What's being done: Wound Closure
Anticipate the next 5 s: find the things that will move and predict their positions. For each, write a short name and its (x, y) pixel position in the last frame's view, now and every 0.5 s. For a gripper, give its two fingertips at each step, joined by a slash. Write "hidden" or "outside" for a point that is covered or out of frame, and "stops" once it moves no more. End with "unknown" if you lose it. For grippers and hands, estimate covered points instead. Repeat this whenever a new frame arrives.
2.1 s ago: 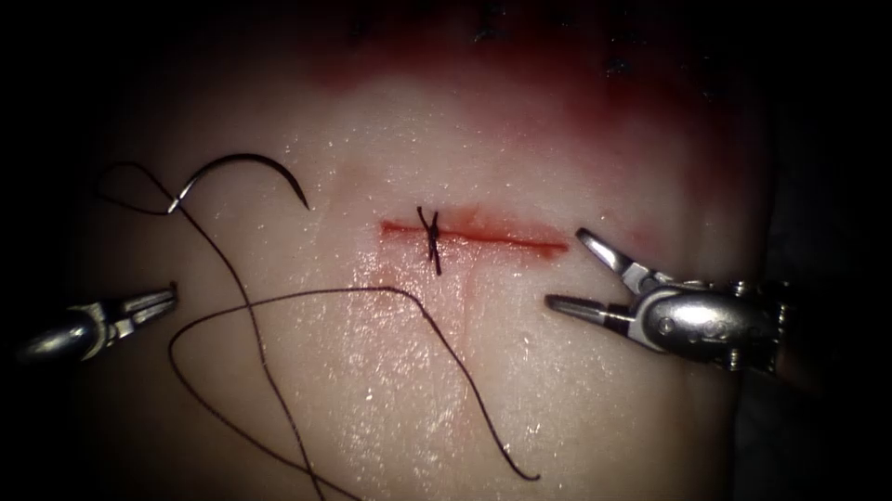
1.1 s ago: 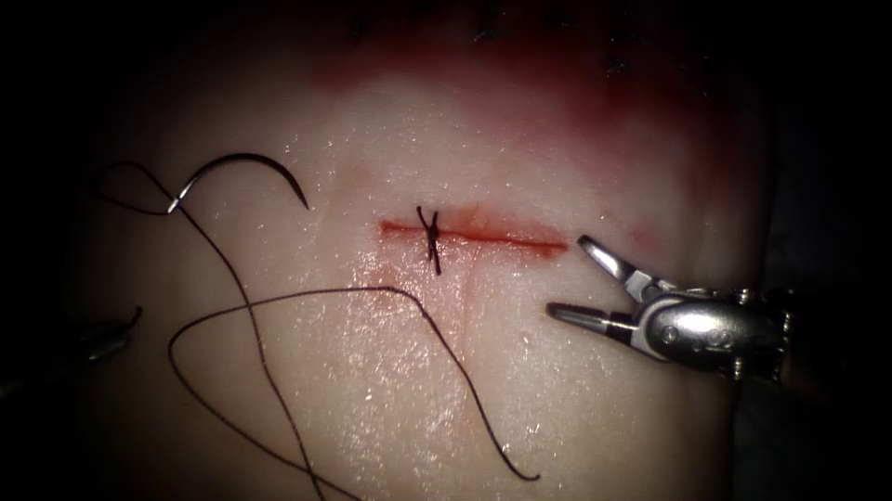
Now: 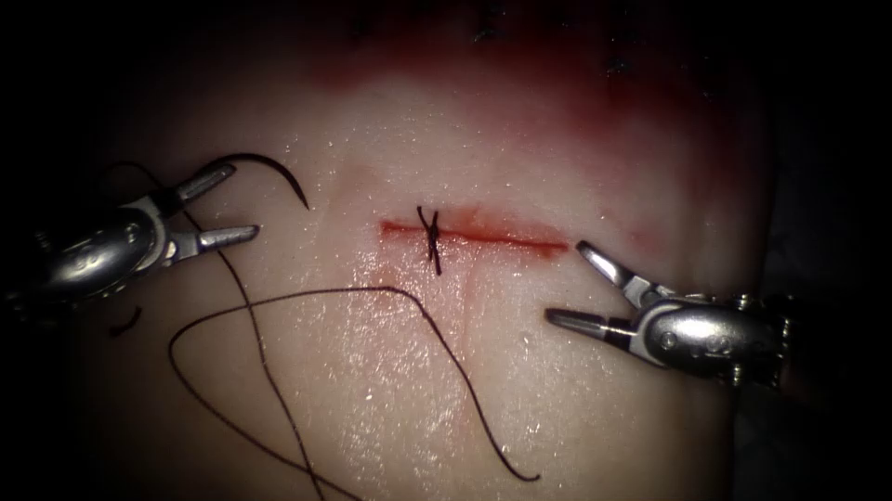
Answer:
curved suture needle: (240, 170) (240, 170) (240, 170) (248, 173) (244, 186) (302, 199) (360, 241) (388, 246) (414, 248) (427, 241) (430, 235)
long black suture thread: (286, 334) (286, 334) (286, 334) (286, 334) (286, 334) (288, 330) (294, 323) (298, 327) (304, 327) stops
left gripper: (233, 168)/(258, 231) (256, 146)/(271, 205) (276, 142)/(282, 197) (295, 160)/(295, 189) (297, 182)/(294, 200) (372, 212)/(371, 221) (438, 266)/(439, 273) (467, 262)/(470, 269) (495, 263)/(498, 270) (507, 257)/(510, 264) (508, 250)/(511, 257)
right gripper: (578, 244)/(546, 315) (592, 244)/(559, 317) (596, 240)/(563, 314) (598, 240)/(565, 315) (606, 245)/(574, 321) (604, 206)/(566, 285) (546, 185)/(542, 264) (493, 164)/(494, 243) (436, 170)/(442, 248) (429, 173)/(434, 252) (418, 152)/(416, 232)

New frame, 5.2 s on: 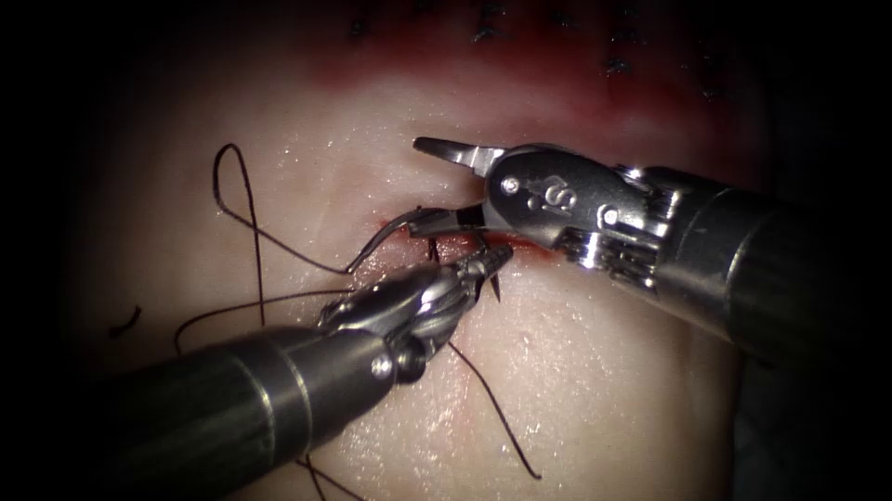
curved suture needle: (431, 232) (446, 227) (461, 221) (487, 210) (544, 186) (547, 211) (530, 227) (491, 236) (476, 244) (477, 250) (478, 258)
long black suture thread: (307, 323) (311, 318) (315, 313) (329, 305) (377, 291) (397, 290) (394, 293) (390, 294) (388, 304) (388, 319) (388, 331)
left gripper: (509, 248)/(511, 255) (514, 243)/(509, 261) (520, 238)/(507, 268) (512, 236)/(498, 278) (462, 232)/(478, 289) (464, 189)/(494, 246) (473, 202)/(493, 247) (487, 217)/(507, 260) (494, 229)/(510, 262) (496, 240)/(505, 259) (498, 252)/(502, 259)
right gripper: (414, 143)/(408, 224) (427, 157)/(424, 218) (440, 170)/(439, 211) (466, 171)/(467, 196) (531, 134)/(527, 158) (534, 144)/(529, 167) (522, 155)/(516, 176) (483, 162)/(475, 185) (470, 160)/(461, 200) (476, 150)/(466, 219) (479, 144)/(468, 236)

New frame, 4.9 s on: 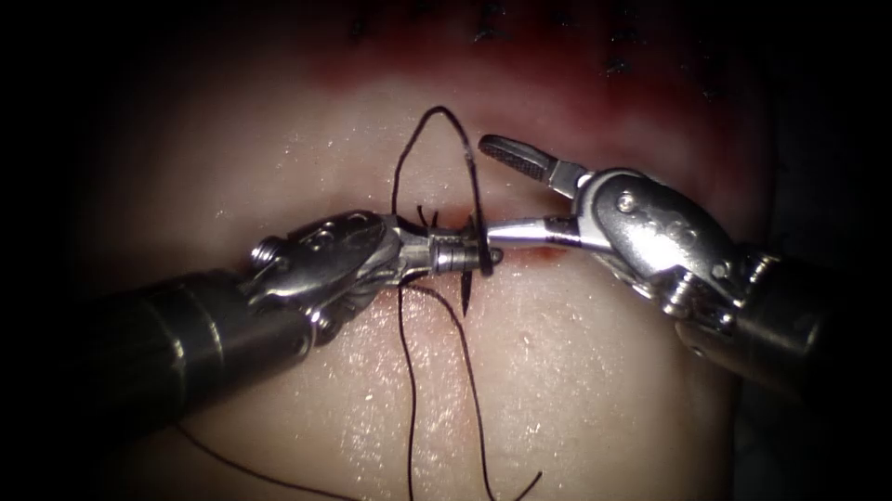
curved suture needle: (478, 256) (479, 264) (480, 272) (486, 272) (514, 238) (541, 205) (521, 178) (509, 161) (508, 158) (503, 159) (496, 177)
long black suture thread: (387, 331) (389, 328) (390, 324) (393, 320) (400, 312) (407, 303) (405, 303) (404, 303) (404, 305) (404, 306) (401, 313)
left gripper: (498, 249)/(502, 256) (500, 262)/(504, 270) (502, 275)/(506, 284) (501, 282)/(507, 296) (493, 267)/(507, 300) (484, 252)/(507, 305) (487, 283)/(501, 324) (489, 306)/(497, 338) (489, 312)/(497, 340) (492, 305)/(500, 329) (496, 285)/(505, 309)
right gripper: (481, 142)/(470, 234) (474, 150)/(462, 244) (467, 159)/(455, 254) (465, 164)/(453, 254) (485, 154)/(477, 214) (505, 145)/(500, 174) (492, 124)/(487, 150) (486, 111)/(480, 135) (487, 110)/(481, 134) (483, 112)/(477, 136) (478, 135)/(472, 157)

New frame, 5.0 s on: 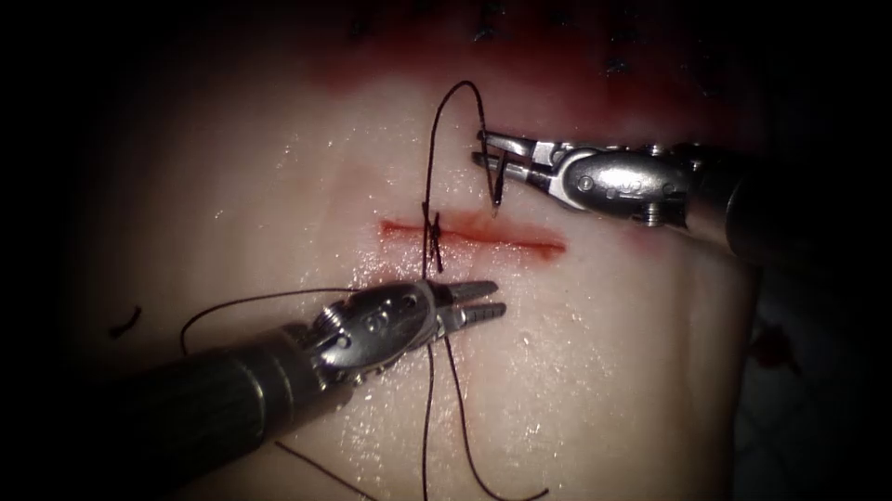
curved suture needle: (496, 177) (493, 206) (488, 238) (489, 248) (491, 257) (489, 259) (486, 267) (484, 270) (483, 273) (481, 275) (474, 281)
long black suture thread: (401, 313) (399, 321) (394, 330) (394, 333) (394, 335) (393, 337) (390, 341) (388, 343) (387, 344) stops
short black thread scrap: (127, 323) (127, 323) (125, 327) (124, 329) (123, 331) (121, 333) (120, 334) (119, 336) (118, 338) stops
left gripper: (496, 285)/(505, 309) (498, 285)/(506, 309) (498, 285)/(506, 309) (497, 286)/(505, 309) (496, 287)/(505, 309) (496, 288)/(505, 310) (492, 292)/(499, 316) (489, 294)/(497, 317) (483, 303)/(491, 325) (475, 316)/(483, 338) (472, 322)/(479, 345)
right gripper: (478, 135)/(472, 157) (472, 163)/(467, 184) (467, 189)/(460, 210) (468, 201)/(461, 223) (468, 212)/(461, 234) (467, 214)/(459, 237) (464, 221)/(456, 244) (460, 225)/(452, 248) (457, 229)/(449, 251) (455, 232)/(446, 255) (448, 239)/(440, 263)

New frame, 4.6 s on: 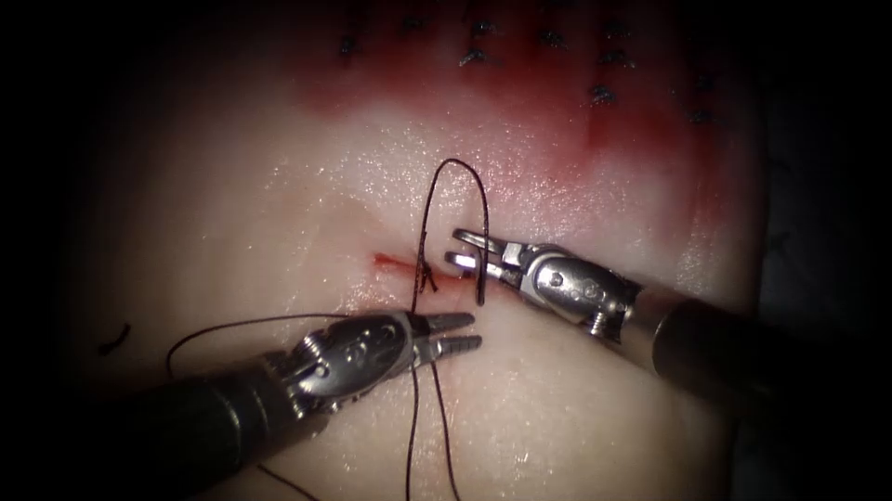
curved suture needle: (481, 276) (472, 283) (471, 262) (469, 240) (473, 223) (480, 208) (484, 206) (483, 216) (477, 229) (473, 240) (469, 252)
long black suture thread: (385, 345) (381, 349) (377, 340) (369, 328) (370, 318) (376, 302) (379, 292) (380, 294) (379, 301) (380, 312) (381, 323)
left gripper: (474, 319)/(481, 341) (471, 323)/(478, 347) (477, 320)/(484, 343) (461, 334)/(467, 355) (461, 335)/(467, 355) (460, 337)/(466, 358) (462, 338)/(467, 359) (463, 340)/(470, 361) stops
right gripper: (454, 232)/(446, 256) (446, 241)/(439, 264) (447, 224)/(441, 248) (445, 202)/(439, 225) (447, 176)/(441, 197) (459, 155)/(451, 174) (461, 162)/(455, 175) (458, 177)/(454, 186) (450, 192)/(446, 200) (443, 210)/(440, 217) (436, 228)/(433, 235)

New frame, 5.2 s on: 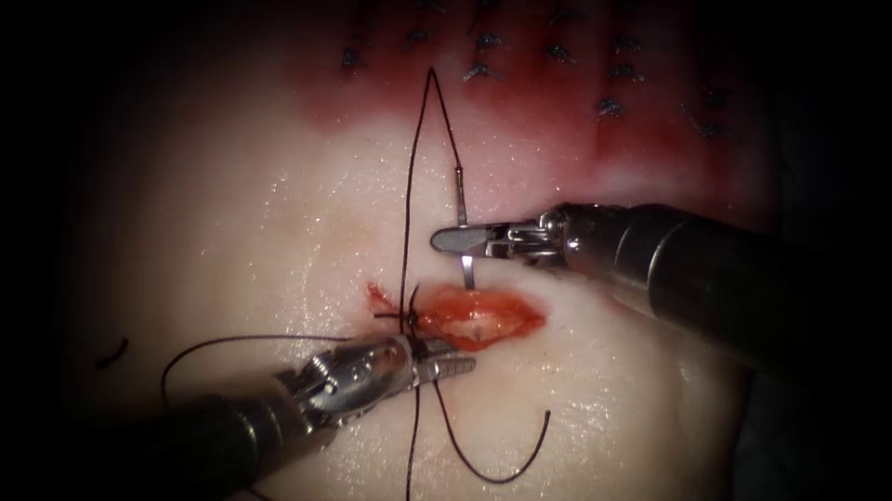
curved suture needle: (467, 256) (467, 273) (486, 259) (488, 251) (489, 242) (493, 245) (493, 261) (491, 270) (492, 255) stops
long black suture thread: (382, 327) (378, 323) (383, 308) (387, 303) (389, 301) (391, 307) stops
short black thread scrap: (113, 355) (114, 348) (117, 341) (119, 339) stops
left gripper: (467, 344)/(475, 365) (466, 338)/(472, 359) (461, 340)/(467, 362) (462, 340)/(468, 362) (464, 342)/(469, 365) (463, 345)/(469, 370) (463, 334)/(471, 374) (465, 316)/(473, 376) (470, 310)/(467, 370) (488, 295)/(483, 353) (502, 283)/(495, 340)
right gripper: (433, 235)/(431, 242) (425, 249)/(422, 256) (438, 207)/(429, 220) (457, 191)/(451, 228) (463, 175)/(460, 202) (476, 188)/(473, 200) (481, 207)/(479, 227) (487, 210)/(486, 242) (532, 185)/(532, 222) (546, 184)/(546, 230) (556, 184)/(557, 237)

